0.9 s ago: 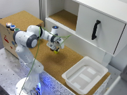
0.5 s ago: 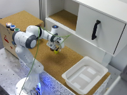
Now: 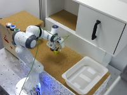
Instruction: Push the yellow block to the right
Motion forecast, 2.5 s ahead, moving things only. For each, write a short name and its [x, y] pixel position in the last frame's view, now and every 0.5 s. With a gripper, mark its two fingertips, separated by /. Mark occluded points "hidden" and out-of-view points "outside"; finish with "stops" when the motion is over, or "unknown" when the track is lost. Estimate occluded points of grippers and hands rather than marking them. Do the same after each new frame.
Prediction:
gripper: [60, 48]/[56, 45] [60, 48]/[56, 45] [60, 48]/[56, 45] [58, 45]/[53, 43] [55, 44]/[51, 42] [54, 44]/[53, 44]

